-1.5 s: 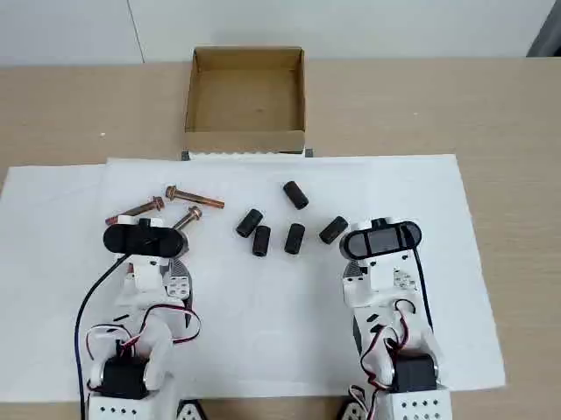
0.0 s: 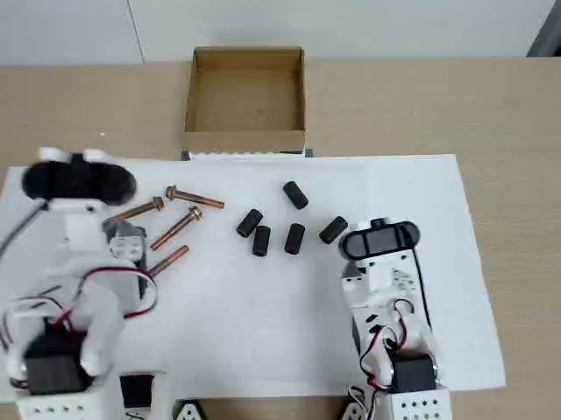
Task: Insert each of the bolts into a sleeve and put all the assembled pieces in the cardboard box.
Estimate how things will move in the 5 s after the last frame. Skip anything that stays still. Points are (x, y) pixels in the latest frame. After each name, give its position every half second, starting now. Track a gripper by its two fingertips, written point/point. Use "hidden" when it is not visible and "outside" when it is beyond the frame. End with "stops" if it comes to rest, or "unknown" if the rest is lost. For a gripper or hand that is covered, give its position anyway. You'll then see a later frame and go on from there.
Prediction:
black sleeve: (295, 194) (295, 194) (295, 194) (295, 194) (295, 194) hidden (295, 194) (295, 194) (301, 187) hidden (400, 238)
left gripper: (109, 220)/(118, 220) (109, 217)/(119, 216) (110, 213)/(121, 213) (117, 216)/(128, 216) (127, 223)/(139, 224) (133, 229)/(145, 231) (133, 229)/(145, 231) (135, 234)/(146, 236) (132, 227)/(143, 229) (130, 213)/(149, 217) (123, 196)/(144, 211)
right gripper: (353, 261)/(364, 259) (353, 250)/(364, 248) (353, 239)/(364, 236) (339, 213)/(356, 208) (315, 186)/(340, 177) (288, 199)/(310, 187) (284, 199)/(307, 189) (288, 200)/(304, 190) (292, 192)/(309, 181) (338, 199)/(356, 191) (382, 232)/(400, 227)

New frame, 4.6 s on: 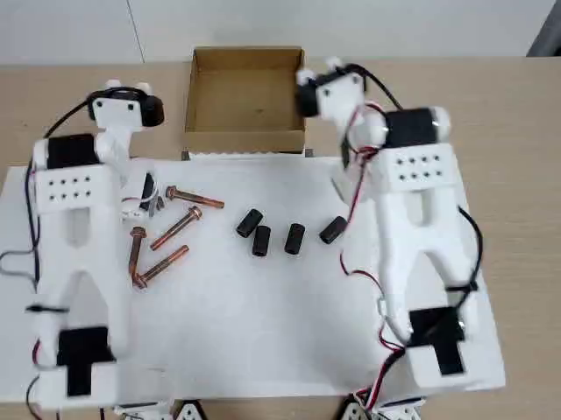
black sleeve: hidden (400, 238) (404, 241) (404, 236) (404, 236) (404, 236) (404, 237) (404, 238) (402, 238) (393, 239) (378, 241)
copper bolt: (136, 211) (136, 211) (136, 211) (136, 211) (136, 210) (134, 206) (135, 197) (138, 193) (144, 193) (150, 196) (152, 192)
copper bolt: (134, 256) (134, 256) (134, 256) (134, 256) (134, 256) (134, 256) hidden (131, 241) (131, 241) hidden hidden
copper bolt: (162, 267) (162, 267) (162, 267) (162, 267) (162, 267) (162, 265) (159, 256) stops
copper bolt: (177, 228) (177, 228) (177, 228) (177, 228) (177, 228) (177, 226) (176, 219) stops
left gripper: (130, 210)/(151, 214) (121, 192)/(142, 210) (109, 201)/(127, 228) (121, 194)/(137, 218) (131, 194)/(145, 215) (138, 193)/(148, 209) (143, 186)/(151, 200) (146, 182)/(154, 195) (150, 183)/(158, 195) (153, 186)/(162, 197) (152, 183)/(164, 189)
right gripper: (349, 201)/(367, 194) (390, 240)/(408, 235) (394, 242)/(413, 238) (394, 239)/(413, 234) (394, 239)/(413, 234) (394, 239)/(413, 234) (394, 239)/(413, 235) (394, 240)/(413, 235) (393, 240)/(411, 235) (384, 240)/(403, 236) (368, 242)/(388, 239)

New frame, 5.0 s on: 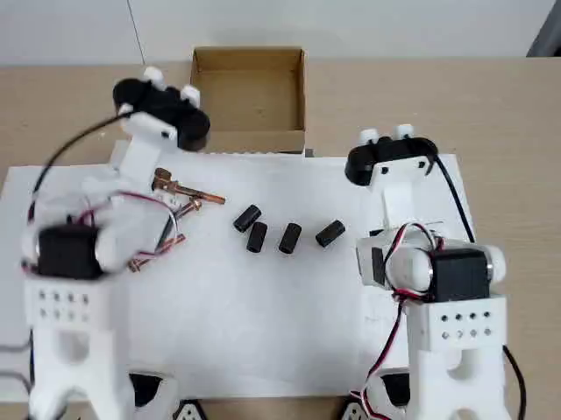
black sleeve: (378, 241) (372, 228) hidden (271, 261) (261, 270) (260, 270) hidden hidden hidden hidden hidden
copper bolt: (152, 192) (161, 198) (176, 229) (202, 235) (224, 237) (233, 243) (244, 253) (254, 263) (266, 267) (280, 263) (294, 260)
left gripper: (152, 183)/(164, 189) (157, 192)/(169, 192) (170, 219)/(189, 213) (185, 224)/(203, 216) (206, 226)/(224, 216) (215, 231)/(233, 221) (226, 241)/(245, 233) (237, 251)/(257, 244) (229, 253)/(251, 246) (194, 241)/(220, 235) (158, 229)/(189, 224)
right gripper: (368, 242)/(388, 239) (362, 233)/(382, 231) (290, 248)/(308, 238) (265, 270)/(280, 257) (255, 278)/(270, 263) (255, 277)/(270, 261) (257, 277)/(272, 261) (258, 276)/(273, 260) (264, 274)/(279, 259) (275, 271)/(290, 258) (286, 268)/(302, 256)

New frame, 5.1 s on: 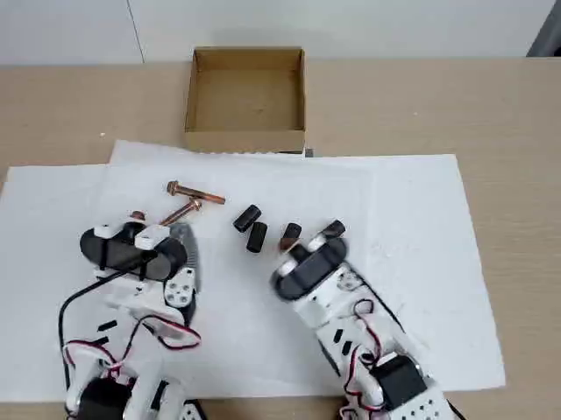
black sleeve: hidden hidden (287, 115) (272, 104) (254, 89) hidden hidden hidden (279, 121) stops
copper bolt: (296, 259) hidden (287, 110) (271, 99) (252, 84) hidden hidden hidden (279, 104) stops
left gripper: (151, 227)/(182, 222) (143, 245)/(172, 246) (142, 257)/(172, 258) stops
right gripper: (288, 268)/(304, 255) (298, 240)/(315, 231) (283, 143)/(300, 137) (265, 109)/(281, 103) (247, 94)/(262, 87) (256, 87)/(271, 82) (269, 117)/(286, 112) (275, 121)/(302, 117) (291, 169)/(319, 169) (301, 209)/(329, 213) (309, 223)/(337, 227)

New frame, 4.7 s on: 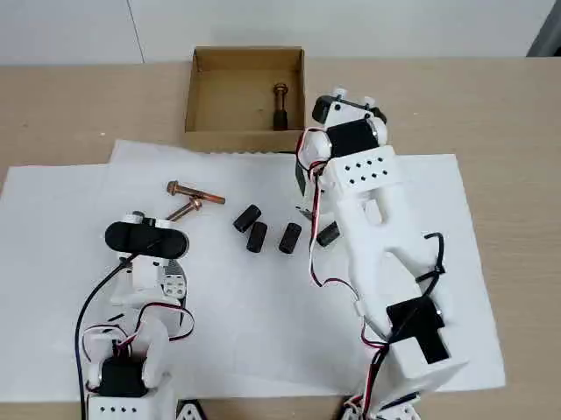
black sleeve: (330, 233) (330, 233) (330, 233) (327, 231) (324, 216) hidden hidden hidden hidden hidden hidden
left gripper: (142, 259)/(173, 260) (142, 259)/(173, 260) (142, 259)/(173, 260) (142, 259)/(173, 260) (142, 259)/(173, 260) (135, 250)/(166, 251) (111, 220)/(141, 220) (106, 216)/(136, 221) (110, 222)/(140, 233) (110, 225)/(137, 235) (114, 226)/(136, 235)
right gripper: (306, 214)/(334, 220) (310, 228)/(338, 232) (310, 233)/(337, 234) (315, 231)/(336, 234) (314, 216)/(334, 219) (333, 227)/(352, 231) (360, 256)/(379, 261) (373, 266)/(392, 271) (381, 268)/(401, 274) stops

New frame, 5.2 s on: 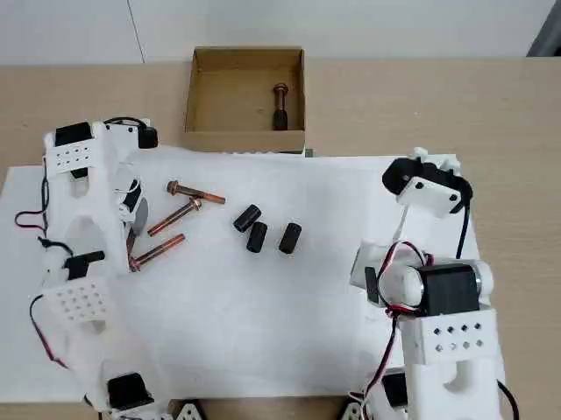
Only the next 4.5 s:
copper bolt: (130, 241) (127, 241) (129, 239) (135, 236) (152, 238) (176, 243) (196, 243) (215, 240) stops
left gripper: (117, 228)/(137, 235) (120, 227)/(135, 232) (125, 226)/(139, 231) (130, 226)/(145, 230) (143, 229)/(159, 228) (161, 234)/(179, 225) (176, 233)/(194, 222) (197, 230)/(215, 219) stops
right gripper: (384, 265)/(403, 271) (383, 263)/(403, 269) (380, 260)/(400, 265) (376, 256)/(396, 259) (348, 252)/(367, 251) (303, 249)/(322, 242) (270, 258)/(286, 247) (247, 265)/(262, 251) stops

